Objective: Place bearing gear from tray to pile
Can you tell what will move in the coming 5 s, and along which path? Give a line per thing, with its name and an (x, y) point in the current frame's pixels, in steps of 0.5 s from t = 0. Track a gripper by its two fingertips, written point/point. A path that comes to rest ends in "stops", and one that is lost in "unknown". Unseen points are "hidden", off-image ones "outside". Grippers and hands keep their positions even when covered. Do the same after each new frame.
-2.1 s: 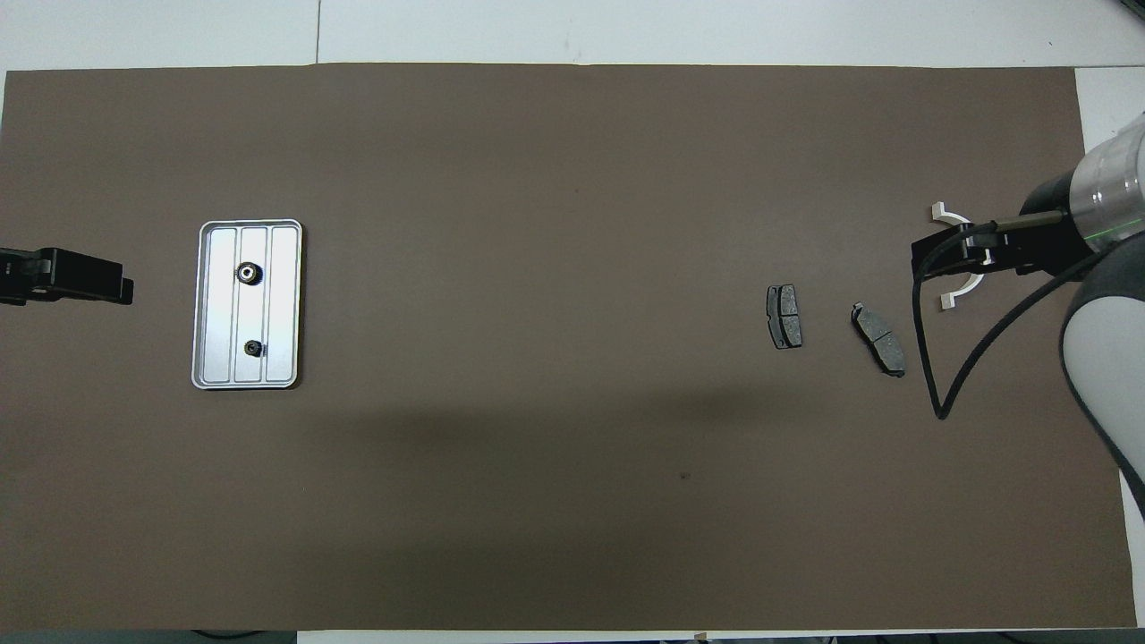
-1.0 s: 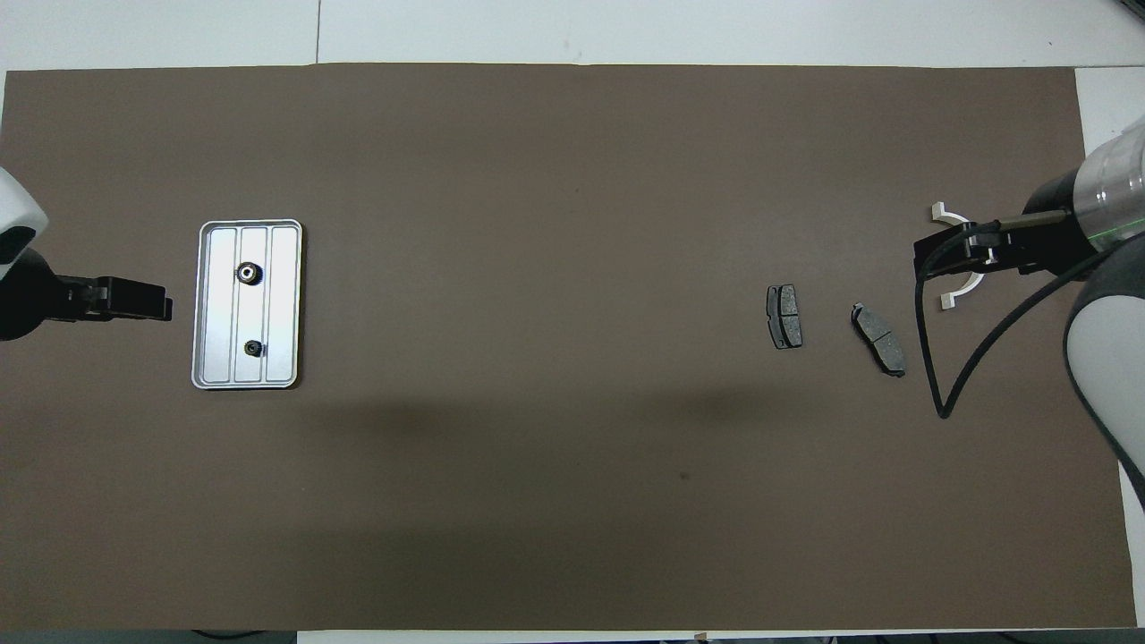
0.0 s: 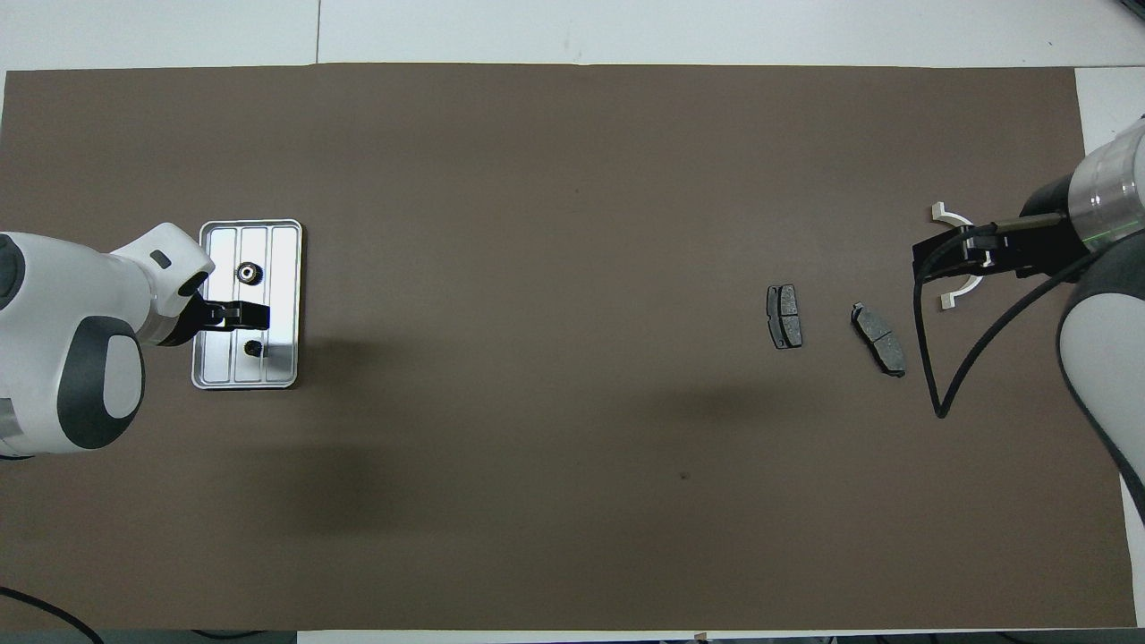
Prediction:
small black bearing gear: (254, 347) (254, 347) (254, 347) (254, 347) (255, 346) (259, 336) (303, 271) (482, 286) (567, 301) hidden hidden
robot's left gripper: (257, 318)/(191, 320) (262, 337)/(197, 340) (265, 346)/(206, 348) (272, 344)/(215, 345) (262, 344)/(233, 345) (252, 337)/(236, 338) (296, 278)/(279, 282) (452, 298)/(436, 304) (531, 313)/(515, 318) (547, 320)/(533, 325) (550, 326)/(536, 331)
robot's right gripper: (1017, 266)/(922, 272) (962, 261)/(878, 266) (905, 260)/(830, 257) (885, 252)/(813, 249) (887, 251)/(815, 247) stops

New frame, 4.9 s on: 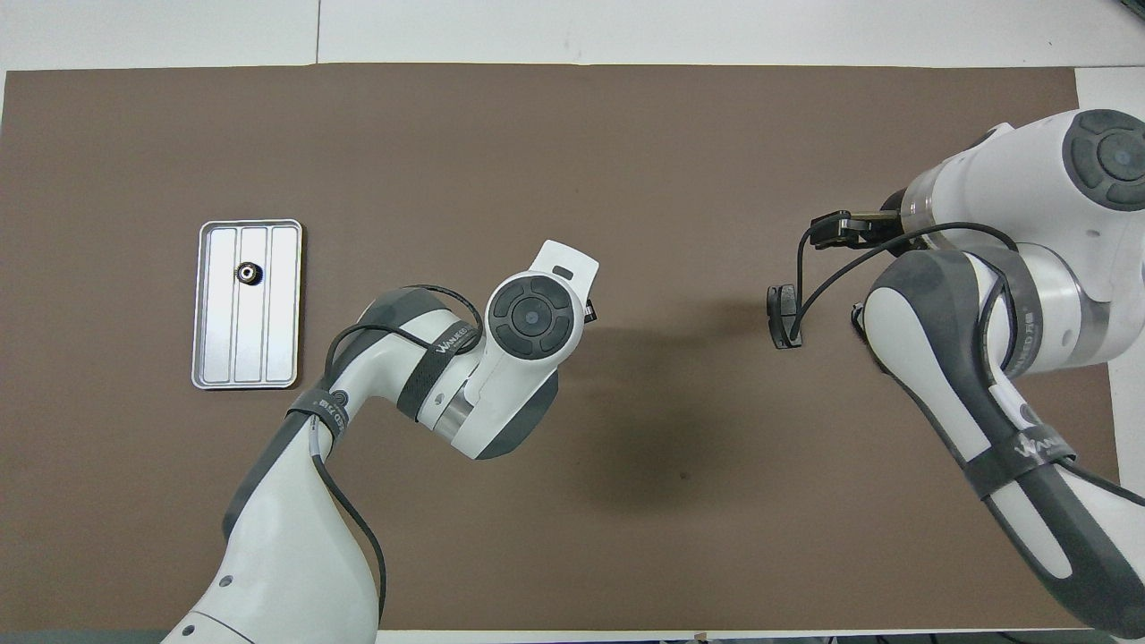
robot's left gripper: (551, 324)/(536, 330) (548, 329)/(534, 335) (564, 319)/(516, 336) (471, 260)/(416, 274) (341, 238)/(281, 244) (257, 249)/(201, 251) (236, 261)/(183, 262) (249, 264)/(196, 264) (258, 271)/(207, 270) (273, 276)/(223, 275) (269, 275)/(232, 275)
robot's right gripper: (892, 246)/(821, 241) (892, 246)/(820, 242) (891, 249)/(820, 244) (833, 267)/(763, 253) (721, 313)/(654, 289) (640, 342)/(577, 315) (591, 339)/(531, 309) (571, 324)/(516, 295) (573, 339)/(520, 310) (562, 341)/(526, 322) (549, 336)/(536, 329)

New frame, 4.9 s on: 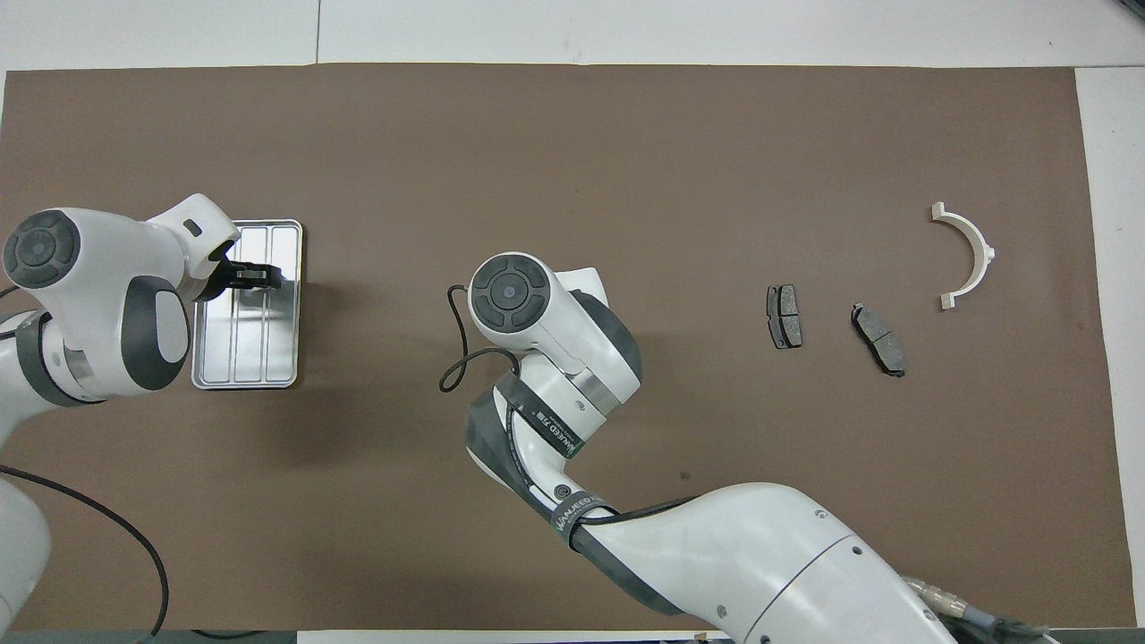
larger black bearing gear with silver centre: (249, 274) (255, 274) (282, 265) (375, 281) (513, 320) hidden hidden hidden (567, 352) stops
robot's left gripper: (270, 276)/(231, 275) (261, 273)/(239, 273) (256, 269)/(233, 268) (390, 283)/(367, 286) (535, 350)/(513, 355) (573, 355)/(551, 361) (579, 355)/(557, 360) (583, 349)/(545, 357) (548, 300)/(491, 313) (359, 220)/(292, 232) (185, 207)/(108, 222)
robot's right gripper: (552, 337)/(534, 327) (554, 333)/(541, 325) (626, 281)/(610, 275) (789, 220)/(770, 221) (875, 207)/(859, 210) (878, 213)/(863, 216) (877, 212)/(862, 215) (896, 208)/(841, 218) (902, 206)/(836, 220) (798, 254)/(726, 244) (661, 324)/(599, 288)

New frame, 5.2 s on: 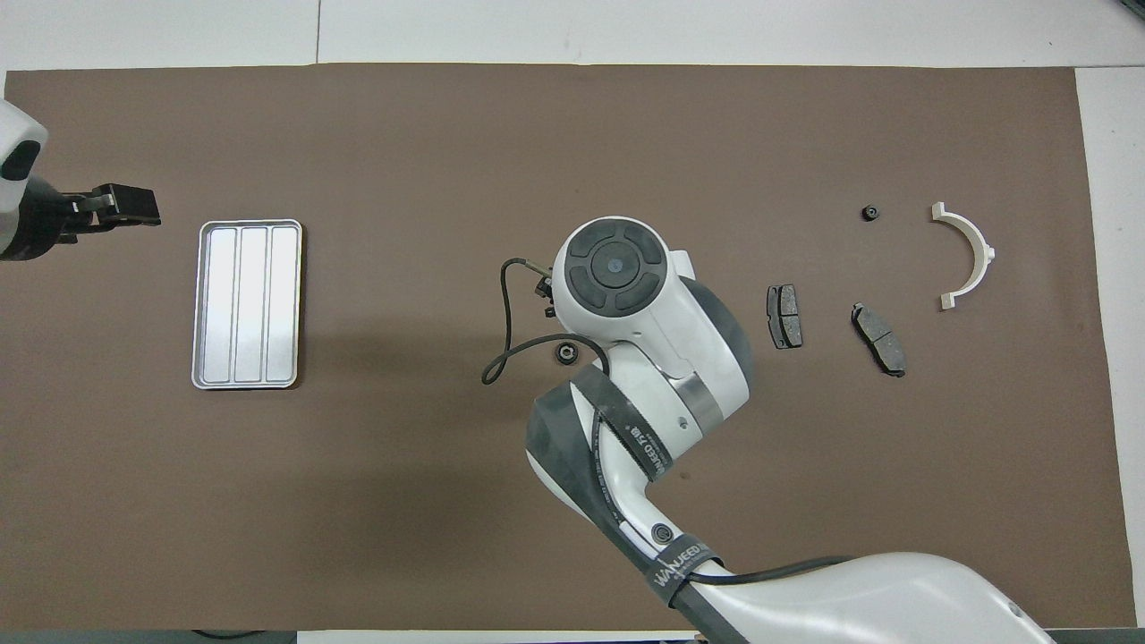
larger black bearing gear with silver centre: (567, 352) hidden hidden hidden hidden hidden hidden hidden hidden hidden (803, 224)
robot's left gripper: (148, 211)/(68, 228) (76, 242)/outside (14, 268)/outside (49, 292)/outside (54, 290)/outside (51, 294)/outside (61, 284)/outside (64, 283)/outside (74, 279)/outside stops
robot's right gripper: (628, 341)/(569, 303) (577, 365)/(525, 331) (594, 362)/(543, 327) (586, 358)/(553, 336) (579, 353)/(560, 340) (632, 307)/(610, 297) (779, 227)/(754, 225) (808, 221)/(786, 221) (813, 218)/(791, 219) (831, 214)/(777, 215) (851, 204)/(787, 205)

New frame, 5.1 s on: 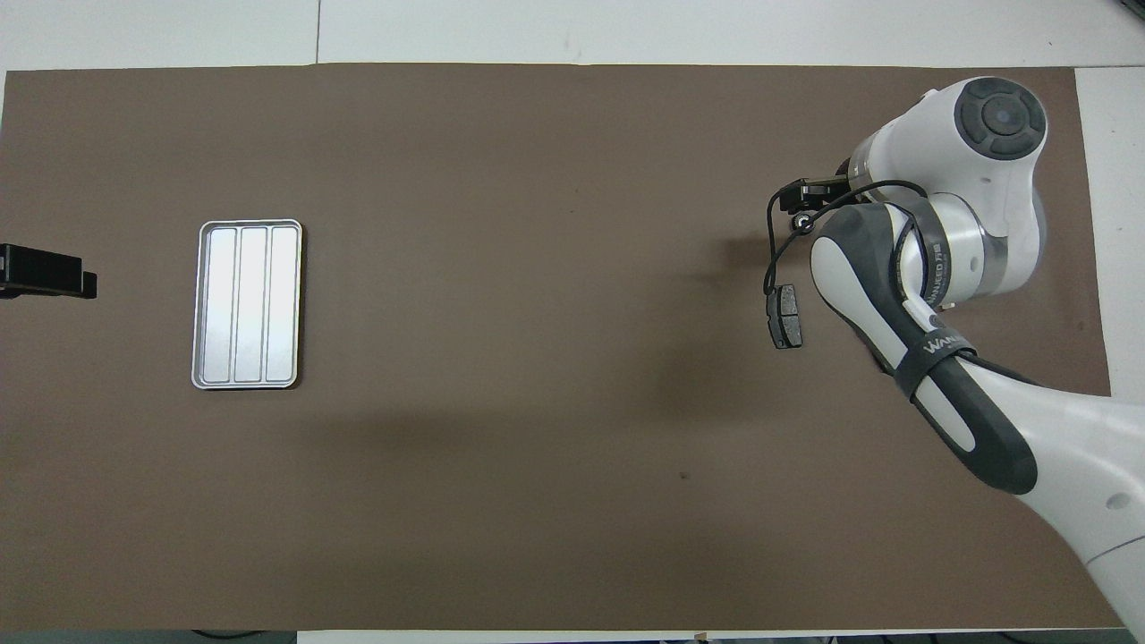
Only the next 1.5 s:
robot's right gripper: (857, 204)/(792, 206) (915, 205)/(839, 208) (1003, 270)/(904, 275) (1025, 303)/(922, 306)

